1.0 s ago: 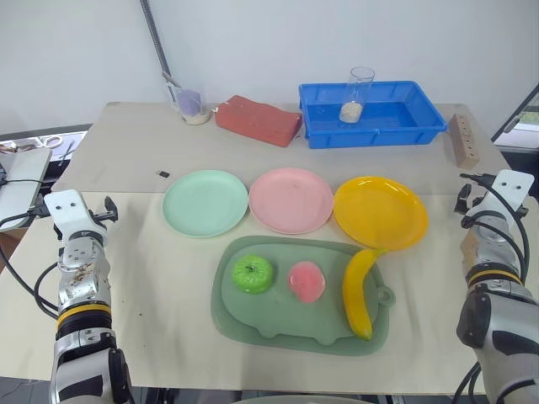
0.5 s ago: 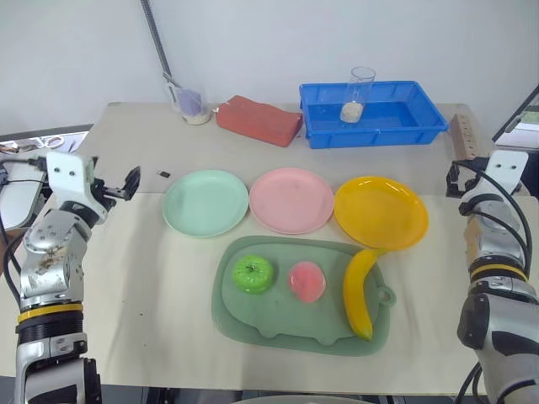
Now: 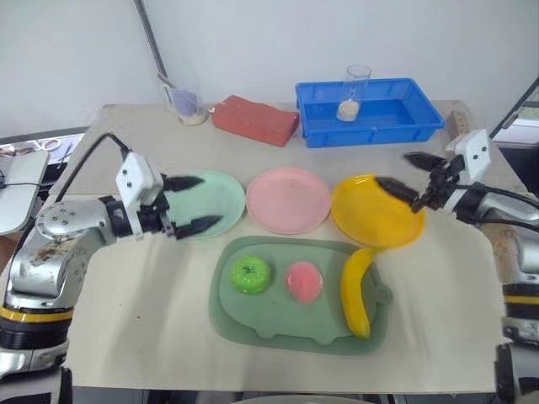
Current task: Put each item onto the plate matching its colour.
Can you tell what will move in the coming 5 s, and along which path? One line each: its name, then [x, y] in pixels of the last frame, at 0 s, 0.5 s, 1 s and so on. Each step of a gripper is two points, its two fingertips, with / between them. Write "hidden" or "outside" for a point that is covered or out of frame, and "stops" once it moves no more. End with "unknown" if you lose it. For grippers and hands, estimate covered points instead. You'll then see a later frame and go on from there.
green apple: [250, 275] [256, 273] [256, 274] [230, 217] [204, 193] [200, 194] [203, 191] stops
pink peach: [304, 281] [309, 282] [310, 282] [309, 282] [310, 282] [310, 282] [310, 282] [307, 282] [298, 196] [299, 191] [298, 189]
left gripper: [223, 217]/[205, 180] [246, 277]/[245, 234] [259, 289]/[260, 254] [239, 226]/[225, 201] [218, 193]/[194, 178] [225, 203]/[205, 172] [237, 282]/[238, 231] [241, 307]/[246, 252] [250, 231]/[232, 194] [251, 233]/[227, 203] [252, 282]/[243, 236]
right gripper: [375, 178]/[403, 156] [324, 270]/[331, 225] [309, 297]/[311, 245] [281, 248]/[292, 202] [254, 210]/[274, 172] [290, 255]/[303, 217] [303, 286]/[315, 252] [302, 292]/[313, 263] [291, 204]/[312, 184] [289, 192]/[312, 173] [332, 230]/[336, 198]

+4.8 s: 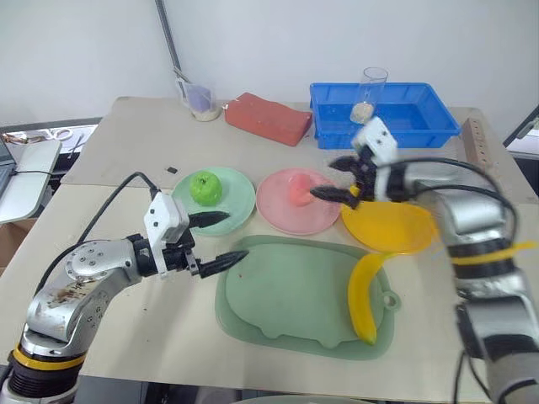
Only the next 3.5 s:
yellow banana: [361, 295] [356, 291] [357, 292] [358, 282] [379, 230] [396, 201] [401, 202] [405, 202]
left gripper: [249, 252]/[231, 215] [257, 327]/[262, 269] [259, 340]/[264, 280] [260, 320]/[262, 262] [282, 268]/[273, 219] [292, 240]/[277, 198] [191, 203]/[160, 183] [89, 181]/[45, 181]
right gripper: [309, 191]/[328, 165] [366, 288]/[347, 248] [368, 296]/[346, 272] [365, 286]/[345, 268] [377, 237]/[380, 220] [385, 211]/[405, 191] [432, 197]/[463, 186] [492, 189]/[528, 189]

